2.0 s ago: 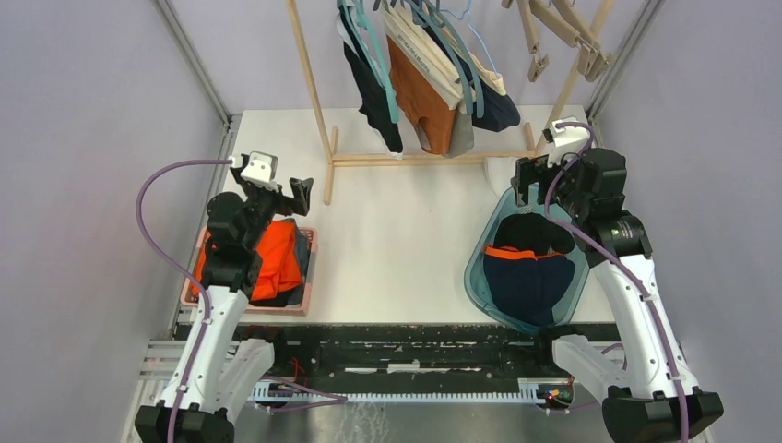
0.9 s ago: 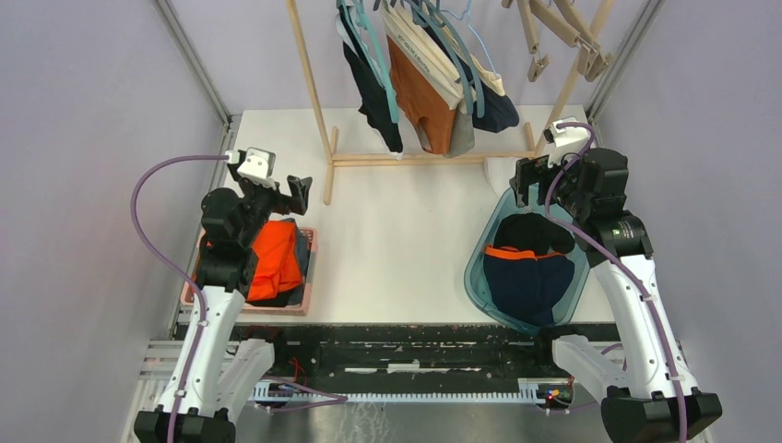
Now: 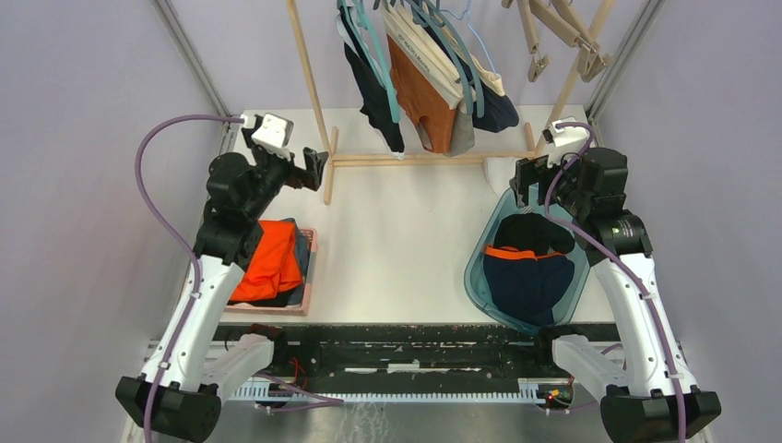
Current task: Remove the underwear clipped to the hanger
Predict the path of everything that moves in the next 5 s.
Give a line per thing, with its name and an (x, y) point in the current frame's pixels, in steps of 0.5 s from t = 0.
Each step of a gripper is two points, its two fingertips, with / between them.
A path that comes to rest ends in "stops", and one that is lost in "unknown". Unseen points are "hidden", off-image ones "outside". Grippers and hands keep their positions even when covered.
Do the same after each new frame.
robot's left gripper: (290, 138)/(327, 153) (320, 107)/(358, 125) (363, 70)/(405, 86) (367, 57)/(410, 69) (360, 67)/(401, 80) (330, 55)/(370, 64) (332, 46)/(366, 52) (330, 46)/(360, 51) (341, 47)/(361, 50) (350, 42)/(357, 44) (353, 40)/(356, 41)

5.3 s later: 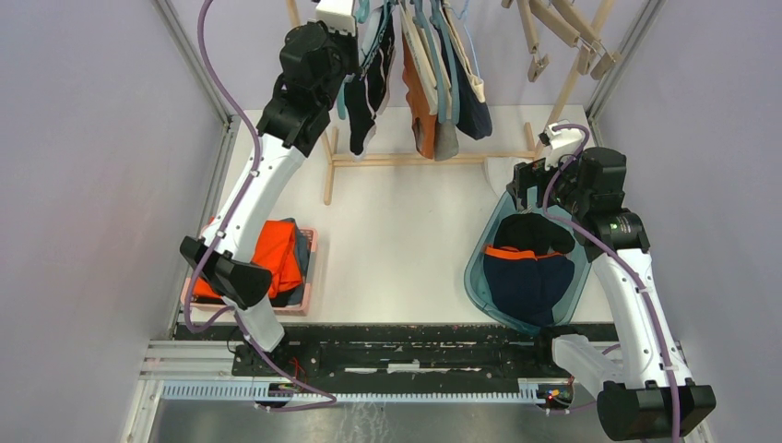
black underwear with white trim: (368, 81) (365, 85) (364, 85) (365, 76) (368, 73) (371, 77) (373, 86) (362, 82) (362, 70) (364, 64) (365, 72)
teal plastic hanger: (359, 47) (355, 53) (355, 55) (361, 53) (365, 52) (363, 55) (357, 59) (349, 59) (356, 55) (364, 52) (362, 52)
robot's left gripper: (352, 32)/(356, 33) (348, 43)/(351, 43) (346, 59)/(358, 62) (347, 50)/(363, 54) (353, 51)/(356, 52) (348, 54)/(351, 54) (340, 46)/(343, 46) (340, 60)/(356, 64) (353, 47)/(367, 52) (354, 53)/(358, 54) (355, 51)/(359, 53)

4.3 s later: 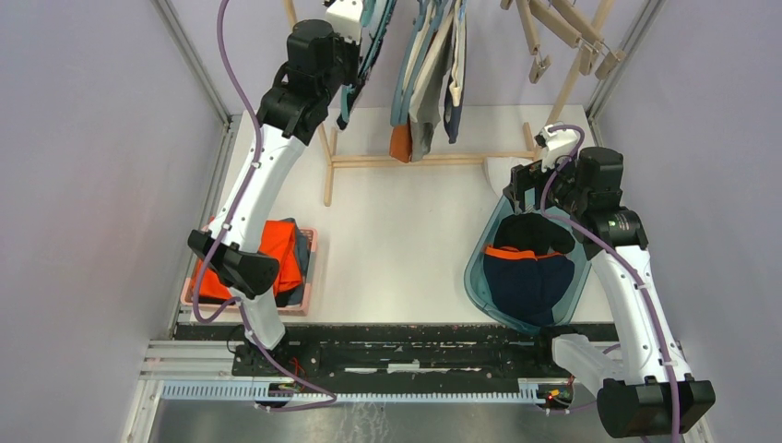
black underwear with white trim: (364, 61) (365, 69) (366, 76) (368, 75) (368, 72) (355, 76) (314, 119) (313, 195) (345, 240) (381, 244) (402, 226)
teal plastic hanger: (364, 51) (363, 52) (361, 53) (358, 56) (355, 55) (337, 57) (304, 89) (311, 155) (347, 196) (385, 203) (402, 185)
robot's left gripper: (354, 53)/(358, 54) (352, 52)/(361, 54) (357, 51)/(360, 52) (350, 54)/(353, 54) (352, 50)/(355, 51) (334, 55)/(336, 56) (286, 103)/(289, 104) (300, 168)/(302, 170) (319, 205)/(320, 207) (367, 207)/(368, 210) (368, 196)/(368, 199)
robot's right gripper: (505, 189)/(540, 175) (505, 189)/(540, 175) (505, 189)/(540, 175) (505, 190)/(539, 175) (504, 190)/(538, 175) (504, 190)/(538, 176) (500, 192)/(533, 175) (494, 196)/(525, 177) (473, 214)/(493, 182) (475, 240)/(490, 208) (479, 220)/(498, 197)

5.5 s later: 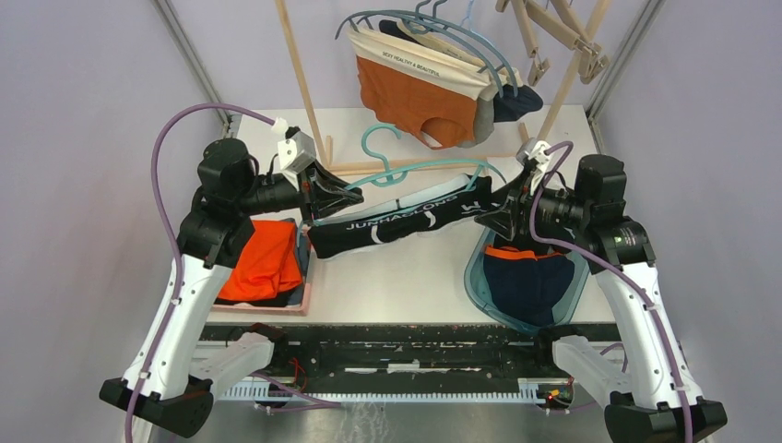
black underwear with white trim: (401, 218) (404, 225) (406, 228) (408, 229) (409, 223) (408, 216) (409, 215) (412, 220) (379, 230) (328, 247) (358, 251)
teal plastic hanger: (400, 179) (402, 179) (403, 178) (404, 180) (401, 176) (394, 168) (391, 165) (394, 164) (406, 161) (418, 161) (422, 175)
robot's left gripper: (363, 194)/(364, 197) (363, 194)/(364, 196) (365, 194)/(365, 196) (365, 194)/(365, 196) (361, 192)/(362, 194) (350, 179)/(350, 181) (350, 183)/(351, 185) (346, 182)/(347, 184) (374, 177)/(375, 180) (382, 166)/(383, 168) (393, 181)/(394, 184)
robot's right gripper: (475, 216)/(487, 197) (478, 207)/(490, 188) (478, 207)/(490, 186) (478, 207)/(485, 192) (489, 199)/(490, 196) (505, 189)/(505, 189) (508, 185)/(508, 185) (515, 184)/(515, 184) (506, 188)/(509, 186) (504, 194)/(515, 186) (512, 188)/(538, 163)

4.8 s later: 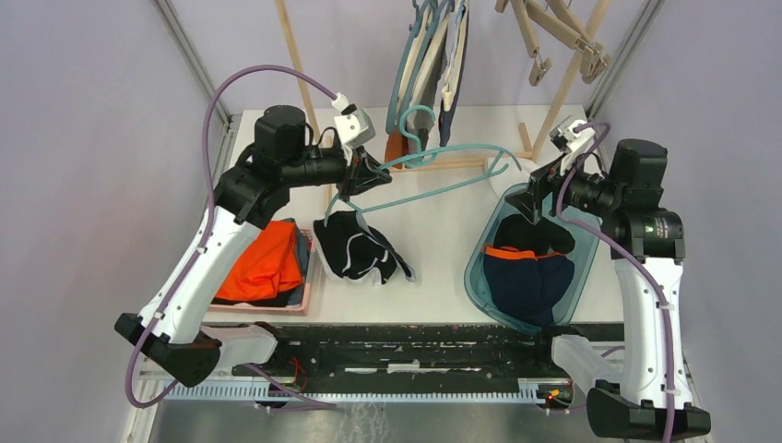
black underwear with white trim: (358, 250) (357, 255) (359, 259) (355, 266) (359, 267) (367, 240) (369, 224) (362, 227) (366, 219) (354, 212) (312, 181)
teal plastic hanger: (422, 169) (424, 188) (426, 204) (426, 211) (439, 208) (450, 190) (453, 182) (448, 185) (446, 187) (458, 184) (473, 175)
robot's left gripper: (390, 175)/(391, 177) (395, 189)/(396, 191) (396, 200)/(396, 203) (392, 208)/(392, 210) (380, 190)/(387, 227) (340, 175)/(359, 213) (311, 185)/(334, 214) (338, 181)/(353, 212) (354, 196)/(357, 204) (339, 188)/(339, 188) (310, 168)/(310, 168)
robot's right gripper: (507, 195)/(531, 173) (494, 197)/(510, 166) (472, 203)/(475, 189) (470, 205)/(470, 205) (486, 201)/(486, 201) (507, 187)/(507, 187) (516, 185)/(516, 185) (509, 190)/(509, 190) (507, 193)/(507, 193) (517, 189)/(517, 189) (524, 185)/(524, 185)

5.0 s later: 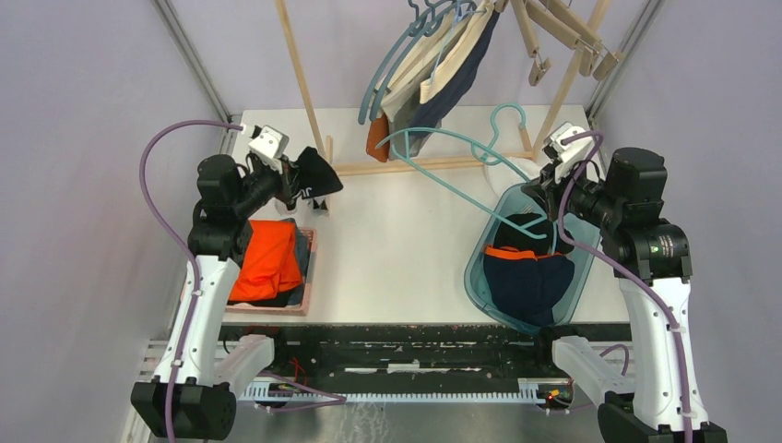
black underwear with white trim: (310, 179) (346, 227) (383, 220) (453, 229) (506, 237) (515, 252) (515, 268) (512, 281) (510, 294) stops
teal plastic hanger: (473, 175) (474, 173) (485, 164) (497, 165) (509, 159) (511, 158) (511, 167) (512, 187) (513, 208) (464, 229) (450, 236)
robot's left gripper: (308, 167)/(308, 167) (333, 195)/(333, 195) (402, 193)/(402, 193) (468, 194)/(468, 194) (525, 198)/(525, 198) (536, 226)/(536, 227) (531, 252)/(532, 260) (506, 233)/(510, 270) (455, 197)/(462, 240) (386, 189)/(396, 232) (404, 217)/(407, 240)
robot's right gripper: (526, 184)/(526, 184) (523, 183)/(523, 183) (531, 174)/(531, 174) (535, 177)/(535, 177) (547, 174)/(547, 174) (548, 174)/(548, 174) (551, 175)/(551, 175) (559, 180)/(559, 180) (538, 203)/(538, 203) (513, 224)/(513, 224) (500, 224)/(500, 224)

